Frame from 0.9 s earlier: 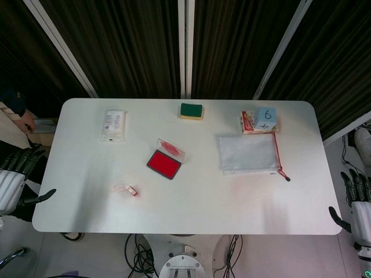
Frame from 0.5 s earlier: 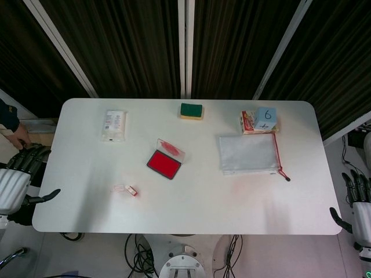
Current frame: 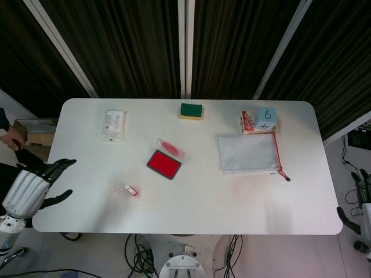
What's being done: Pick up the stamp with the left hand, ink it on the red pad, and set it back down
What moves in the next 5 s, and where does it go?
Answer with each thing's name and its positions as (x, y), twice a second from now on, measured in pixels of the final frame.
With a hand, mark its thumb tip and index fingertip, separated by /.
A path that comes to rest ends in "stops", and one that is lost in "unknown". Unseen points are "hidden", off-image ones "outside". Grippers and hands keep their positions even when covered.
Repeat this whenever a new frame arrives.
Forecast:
small white and red stamp: (132, 191) (132, 191) (132, 191) (132, 191) (132, 191) (132, 191) (132, 190) (134, 188) (149, 177) (164, 167) (165, 162)
left robot hand: (72, 191)/(76, 161) (100, 198)/(111, 175) (120, 197)/(131, 179) (129, 196)/(138, 182) (130, 194)/(137, 183) (131, 193)/(138, 184) (132, 193)/(137, 184) (134, 191)/(137, 183) (150, 181)/(152, 173) (166, 170)/(167, 162) (167, 165)/(168, 156)
right robot hand: (339, 208)/(352, 173) (344, 206)/(360, 170) (346, 206)/(362, 171) (348, 207)/(364, 171) (348, 206)/(364, 171) (347, 206)/(363, 171) (346, 206)/(361, 170) (347, 205)/(362, 170) (347, 206)/(362, 171) (348, 207)/(364, 172) (349, 207)/(365, 172)
human hand: (23, 144)/(17, 149) (27, 135)/(22, 141) (32, 125)/(28, 130) (36, 121)/(31, 126) (35, 121)/(31, 126) (34, 120)/(29, 125) (32, 118)/(28, 123) (31, 118)/(26, 123) (30, 118)/(26, 123) stops

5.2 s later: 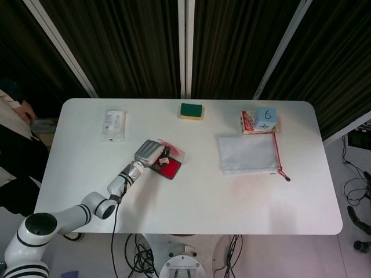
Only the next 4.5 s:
small white and red stamp: (164, 161) (162, 160) (147, 164) (125, 180) (120, 185) (120, 187) (121, 185) (121, 186) stops
left robot hand: (165, 164)/(167, 155) (163, 164)/(165, 155) (149, 167)/(150, 159) (126, 183)/(127, 175) (122, 188)/(123, 181) (121, 190)/(122, 182) (120, 188)/(124, 180) (119, 187)/(125, 178) (117, 188)/(124, 178) (112, 184)/(119, 173)
right robot hand: (349, 207)/(365, 172) (348, 207)/(363, 173) (346, 206)/(361, 171) (345, 207)/(359, 172) (342, 208)/(356, 173) stops

